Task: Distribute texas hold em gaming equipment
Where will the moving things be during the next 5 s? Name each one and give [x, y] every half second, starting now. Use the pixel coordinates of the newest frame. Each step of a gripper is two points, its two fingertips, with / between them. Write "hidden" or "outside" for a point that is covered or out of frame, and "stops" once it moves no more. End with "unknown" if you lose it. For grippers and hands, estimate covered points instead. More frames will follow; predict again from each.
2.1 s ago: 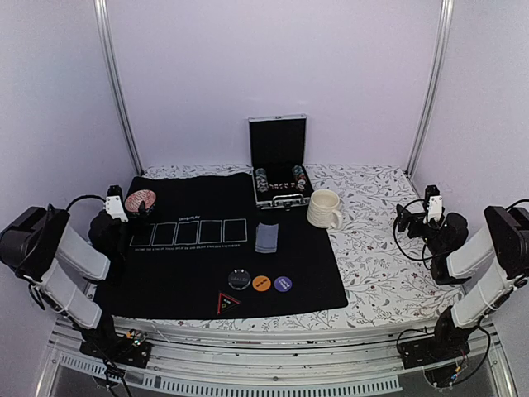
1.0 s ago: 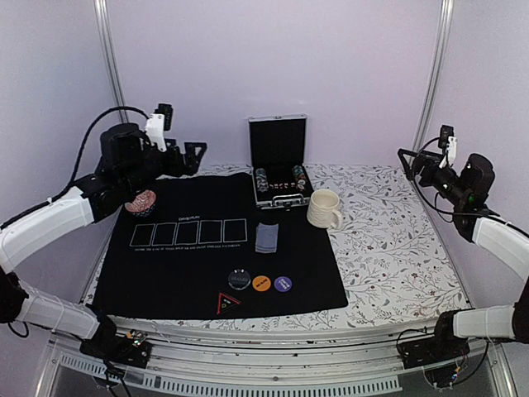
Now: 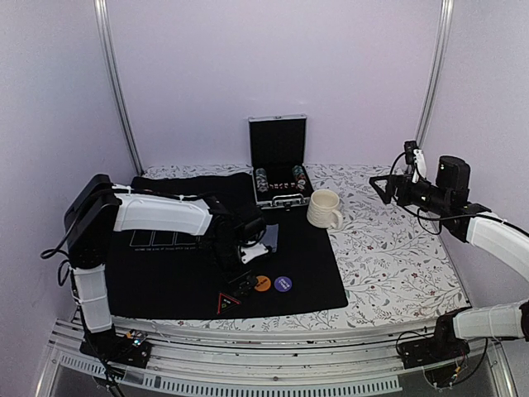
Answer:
clear round dealer button: [239, 279] [239, 279] [239, 279] hidden [225, 243] [210, 211] [208, 205] [207, 204] [207, 204] hidden [207, 204]
left gripper: [238, 295]/[255, 281] [238, 291]/[254, 279] [236, 288]/[252, 277] [231, 277]/[249, 268] [222, 248]/[235, 239] [209, 216]/[218, 207] [207, 209]/[216, 201] [199, 185]/[205, 175] [233, 193]/[243, 182] [247, 292]/[264, 278] [255, 300]/[274, 288]
right gripper: [369, 179]/[386, 203] [368, 182]/[385, 206] [366, 185]/[384, 208] [365, 185]/[384, 208] [365, 186]/[384, 208] [365, 187]/[384, 209] [366, 185]/[385, 209] [365, 190]/[384, 211] [340, 195]/[362, 216] [323, 210]/[345, 228] [322, 213]/[343, 230]

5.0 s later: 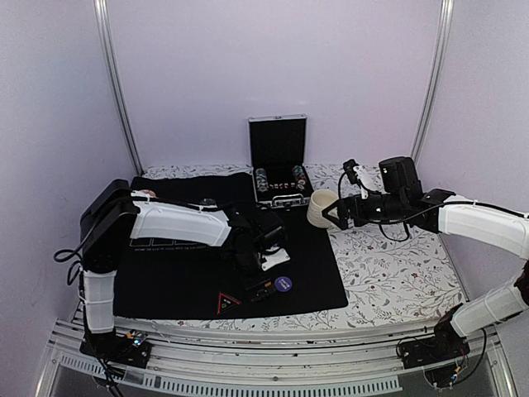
orange big blind button: [261, 283] hidden hidden hidden hidden hidden hidden [135, 235] [150, 243] [157, 260] [149, 276]
left gripper: [255, 300]/[274, 288] [256, 295]/[275, 285] [258, 292]/[276, 285] [257, 292]/[275, 285] [255, 290]/[273, 283] [238, 278]/[254, 270] [192, 261]/[205, 253] [146, 243]/[156, 237] [146, 245]/[155, 240] [153, 261]/[163, 257] [139, 271]/[157, 269]

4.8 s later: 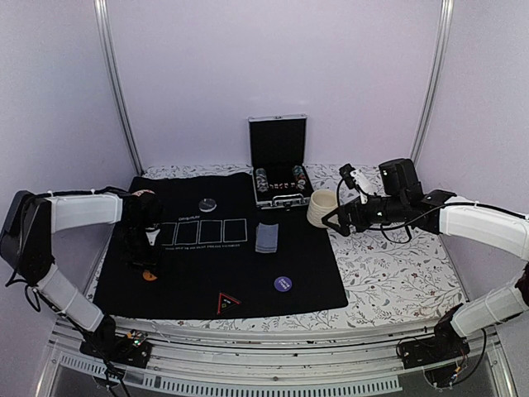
left gripper: [145, 273]/[156, 271] [130, 268]/[157, 265] [233, 277]/[251, 261] [281, 295]/[299, 278] [284, 295]/[302, 282] [281, 290]/[297, 279] [278, 286]/[295, 273] [283, 292]/[302, 278] [286, 296]/[305, 284] [283, 293]/[300, 282] [280, 291]/[297, 281]
right gripper: [322, 219]/[345, 237] [321, 220]/[345, 237] [326, 213]/[348, 232] [334, 206]/[354, 226] stops

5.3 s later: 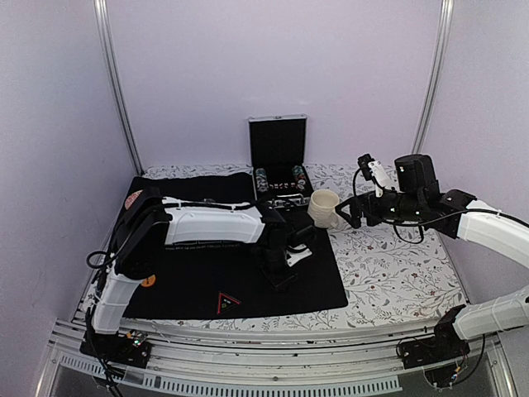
left gripper: [279, 289]/[295, 280] [245, 271]/[259, 260] [225, 276]/[239, 265] [224, 277]/[239, 263] [219, 260]/[233, 241] [201, 245]/[212, 220] [188, 245]/[199, 219] [187, 247]/[198, 222] [186, 248]/[198, 224] [186, 248]/[198, 226] [184, 248]/[194, 227]
right gripper: [335, 208]/[355, 228] [335, 208]/[355, 228] [333, 204]/[354, 224] [331, 199]/[351, 220] [315, 194]/[335, 213] [278, 201]/[290, 218] [255, 213]/[260, 230] [250, 222]/[253, 240] [250, 217]/[255, 234] [286, 177]/[296, 190] [303, 167]/[313, 179]

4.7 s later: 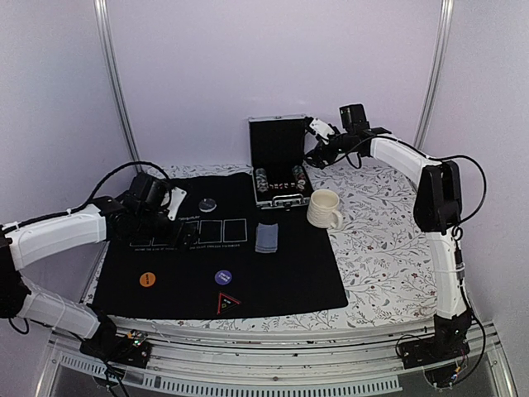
purple small blind button: [223, 277] [223, 277] [223, 277] [223, 277] [223, 277] [223, 277] [223, 277] [220, 279] [218, 281] [216, 283] [213, 285]
open aluminum poker chip case: [279, 164] [279, 164] [279, 164] [279, 164] [279, 164] [279, 164] [280, 164] [282, 167] [283, 170] [285, 172] [286, 175]
cream ribbed mug: [325, 209] [325, 209] [325, 209] [325, 209] [325, 210] [325, 210] [325, 211] [325, 215] [326, 219] [326, 223] [326, 227]
blue-backed deck of cards: [267, 238] [267, 238] [267, 238] [267, 238] [267, 238] [267, 238] [267, 238] [266, 240] [265, 243] [263, 245] [262, 248]
red and black triangular all-in marker: [226, 303] [226, 303] [226, 303] [226, 303] [226, 303] [226, 303] [226, 303] [223, 306] [220, 308] [217, 310] [213, 313]
right gripper: [304, 158]/[317, 168] [301, 176]/[310, 189] [301, 170]/[310, 181] [303, 170]/[311, 181] [304, 173]/[312, 184] [304, 175]/[312, 187] [304, 178]/[313, 190] [306, 181]/[314, 193] [308, 182]/[315, 195] stops

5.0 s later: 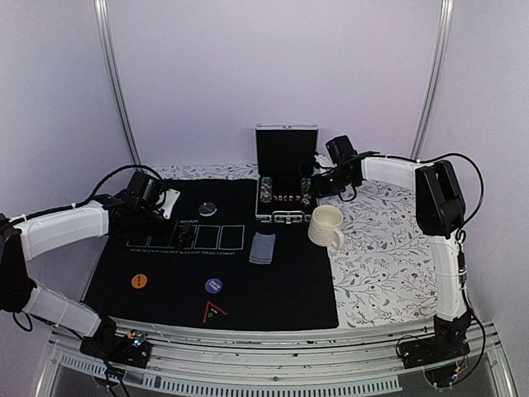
right gripper: [310, 181]/[317, 197] [307, 179]/[315, 192] [305, 185]/[315, 195] [304, 192]/[314, 201] [304, 193]/[314, 202] [304, 195]/[314, 203] [303, 196]/[313, 204] stops

